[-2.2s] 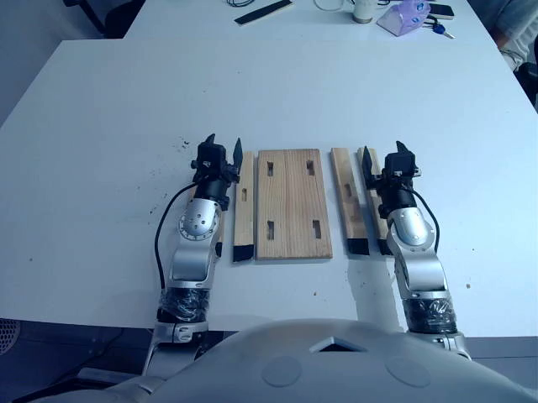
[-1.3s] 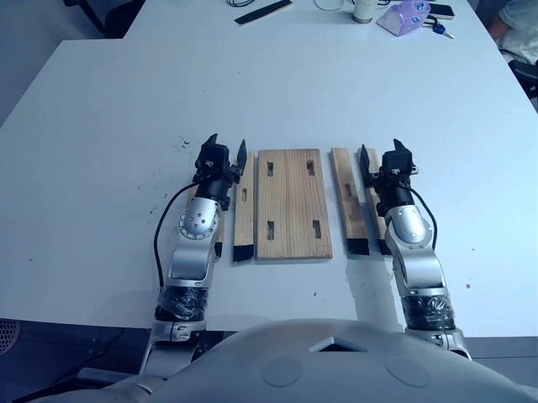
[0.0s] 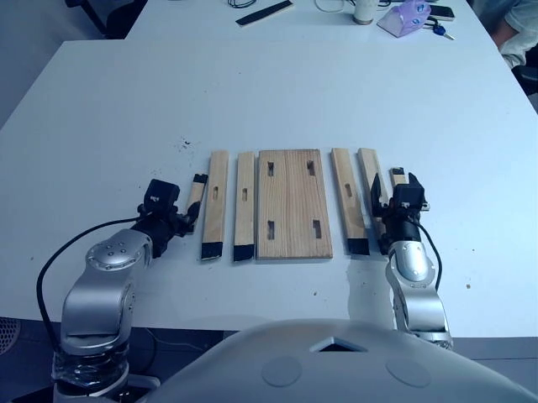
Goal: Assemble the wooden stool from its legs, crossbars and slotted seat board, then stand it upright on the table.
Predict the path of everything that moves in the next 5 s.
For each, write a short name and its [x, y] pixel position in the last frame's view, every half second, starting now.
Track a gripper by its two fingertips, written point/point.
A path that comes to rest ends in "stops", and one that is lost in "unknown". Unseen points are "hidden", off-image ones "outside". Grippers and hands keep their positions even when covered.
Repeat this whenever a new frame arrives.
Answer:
short wooden crossbar: [193, 201] [193, 201] [183, 186] [267, 81] [328, 145] [338, 161] [343, 170] [361, 177] [379, 184] [398, 191] [384, 186]
slotted wooden leg: [378, 201] [378, 201] [378, 201] [378, 201] [378, 201] [378, 201] [378, 201] [378, 205] [378, 209] [377, 212] [367, 210]
left gripper: [171, 195]/[200, 202] [175, 204]/[201, 210] [172, 189]/[188, 192] [248, 93]/[263, 107] [305, 153]/[313, 174] [313, 165]/[320, 188] [316, 171]/[322, 193] [305, 169]/[313, 189] [294, 167]/[305, 186] [283, 165]/[296, 182] [288, 171]/[300, 189]
right gripper: [377, 173]/[409, 172] [377, 172]/[410, 171] [381, 168]/[414, 168] [367, 128]/[388, 104] [341, 161]/[342, 117] [333, 171]/[333, 134] [330, 171]/[332, 149] [348, 179]/[350, 160] [366, 188]/[368, 170] [384, 196]/[387, 181] [371, 191]/[372, 176]

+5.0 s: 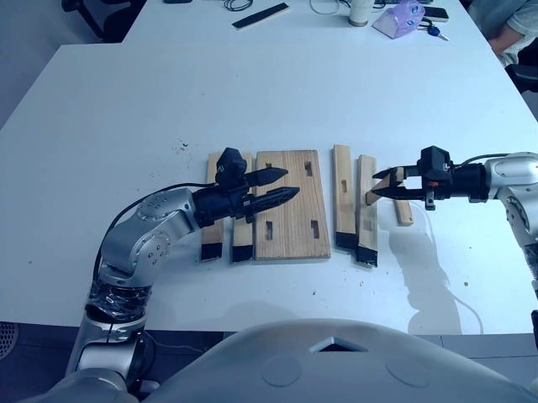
short wooden crossbar: [384, 186] [375, 183] [376, 180] [379, 180] [381, 180] [385, 181] [386, 179] [385, 177] [381, 176] [367, 179] [350, 187]
slotted wooden leg: [367, 210] [365, 211] [367, 209] [368, 207] [370, 207] [370, 207] [371, 206] [372, 204] [372, 203] [370, 201] [370, 196]
left gripper: [288, 171]/[300, 189] [294, 180]/[305, 198] [295, 182]/[306, 200] [296, 180]/[307, 197] [297, 178]/[309, 196] [298, 181]/[308, 198] [297, 185]/[308, 202] [296, 190]/[308, 207] [294, 193]/[306, 210] stops
right gripper: [371, 191]/[372, 176] [361, 187]/[363, 173] [359, 185]/[363, 167] [363, 127]/[375, 98] [349, 81]/[363, 52] [354, 103]/[369, 79] [363, 157]/[373, 134] [372, 216]/[376, 191] [377, 248]/[382, 223] [374, 235]/[388, 216] [370, 224]/[390, 211]

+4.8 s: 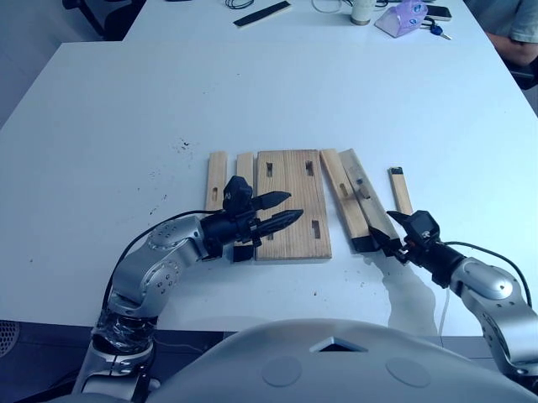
short wooden crossbar: [355, 182] [343, 195] [340, 196] [340, 196] [340, 195] [346, 180] [375, 125] [409, 138] [443, 151] [470, 165] [467, 186]
slotted wooden leg: [368, 199] [374, 193] [374, 190] [373, 191] [374, 190] [376, 175] [377, 134] [352, 133] [327, 131] [305, 130] [298, 130]
left gripper: [292, 195]/[303, 211] [292, 194]/[303, 211] [291, 192]/[303, 208] [289, 193]/[302, 209] [289, 193]/[302, 209] [285, 186]/[297, 202] [274, 153]/[285, 170] [310, 129]/[309, 163] [346, 106]/[333, 155] [373, 86]/[351, 147] [366, 86]/[345, 138]
right gripper: [368, 226]/[387, 212] [374, 222]/[394, 210] [375, 223]/[398, 211] [393, 216]/[414, 202] [371, 221]/[396, 211] [378, 206]/[397, 203] [378, 180]/[391, 184] [386, 204]/[385, 203] [394, 227]/[379, 221] [396, 246]/[373, 234] [375, 243]/[370, 227]

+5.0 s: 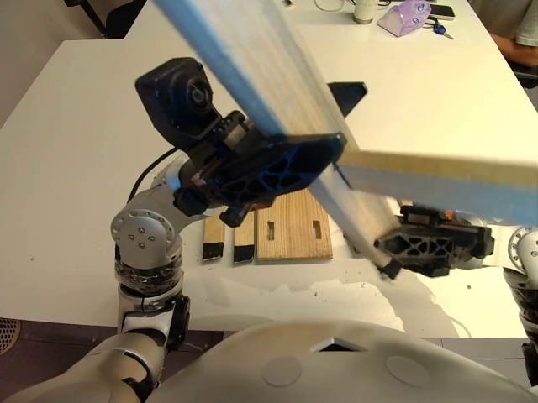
short wooden crossbar: [467, 186] [408, 167] [353, 104] [328, 154] [314, 168] [315, 182] [318, 188] [311, 196] [301, 204] [294, 206] [291, 197]
slotted wooden leg: [298, 130] [294, 113] [279, 80] [268, 117] [265, 154] [267, 169] [271, 174] [260, 187] [246, 201] [238, 205] [237, 192]
left gripper: [366, 86]/[345, 138] [327, 77]/[325, 102] [296, 50]/[310, 66] [283, 96]/[298, 122] [267, 130]/[291, 149] [266, 145]/[291, 163] [270, 151]/[294, 171] [267, 168]/[286, 189] [262, 187]/[276, 211] [251, 197]/[262, 221] [229, 190]/[243, 213]
right gripper: [375, 243]/[370, 227] [357, 174]/[361, 166] [354, 173]/[365, 173] [353, 196]/[362, 193] [348, 211]/[359, 203] [348, 210]/[359, 202] [348, 211]/[359, 202] [348, 214]/[360, 206] [349, 217]/[360, 210] [349, 220]/[361, 214] [348, 223]/[361, 218]

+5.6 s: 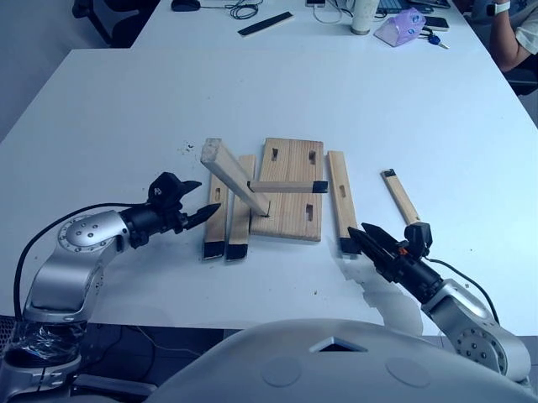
slotted wooden leg: [217, 207] [218, 198] [218, 190] [218, 187] [216, 183] [190, 75] [219, 35] [294, 87] [368, 139] [374, 150] [414, 173]
left gripper: [202, 183]/[221, 204] [196, 188]/[214, 207] [190, 193]/[208, 210] [197, 196]/[215, 210] [199, 192]/[217, 203] [175, 88]/[198, 90] [185, 54]/[207, 63] [226, 112]/[240, 137] [266, 169]/[273, 211] [276, 175]/[273, 223] [246, 145]/[244, 199]
right gripper: [348, 227]/[361, 223] [344, 228]/[358, 225] [340, 230]/[355, 227] [339, 231]/[354, 226] [339, 231]/[354, 225] [387, 185]/[399, 180] [398, 160]/[405, 144] [364, 170]/[366, 135] [330, 181]/[327, 127] [333, 182]/[332, 142] [383, 196]/[384, 162]

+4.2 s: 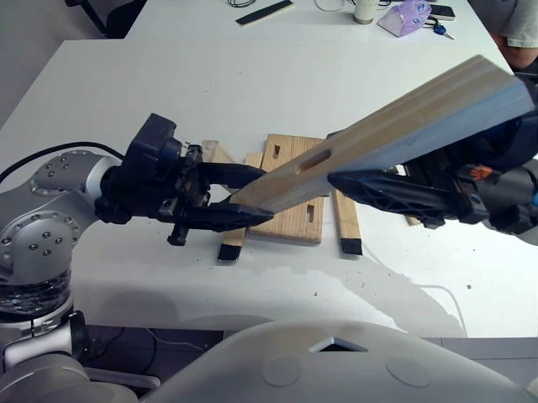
short wooden crossbar: [289, 187] [289, 187] [288, 191] [298, 185] [309, 179] [318, 175] [317, 175] [316, 175] [316, 174] [313, 177] [310, 179]
slotted wooden leg: [370, 143] [377, 154] [439, 185] [438, 160] [436, 136] [437, 123] [443, 158] [446, 191] [435, 194] [396, 167] [394, 171]
slotted wooden seat board: [291, 189] [291, 189] [288, 189] [304, 186] [320, 183] [333, 181] [332, 181] [331, 181] [330, 181] [311, 178] [307, 178]
slotted wooden leg: [345, 202] [345, 202] [343, 201] [343, 202] [343, 203] [343, 204] [343, 204] [343, 204] [343, 204] [341, 192] [340, 191]
slotted wooden leg: [235, 178] [235, 178] [230, 180] [243, 173] [256, 167] [265, 162] [265, 162] [264, 162] [265, 162] [258, 170] [254, 175]
left gripper: [269, 173]/[274, 216] [280, 176]/[272, 228] [224, 124]/[224, 180] [208, 100]/[216, 147] [192, 76]/[207, 114] [184, 74]/[204, 104] [204, 142]/[222, 171] [214, 152]/[230, 181] [219, 150]/[235, 181] [240, 144]/[254, 185] [251, 148]/[257, 188]
right gripper: [327, 176]/[327, 136] [336, 186]/[335, 146] [414, 203]/[417, 173] [413, 176]/[425, 151] [412, 149]/[433, 129] [413, 133]/[441, 118] [422, 162]/[447, 152] [424, 194]/[444, 182] [415, 196]/[438, 190] [379, 171]/[402, 165] [376, 176]/[395, 164]

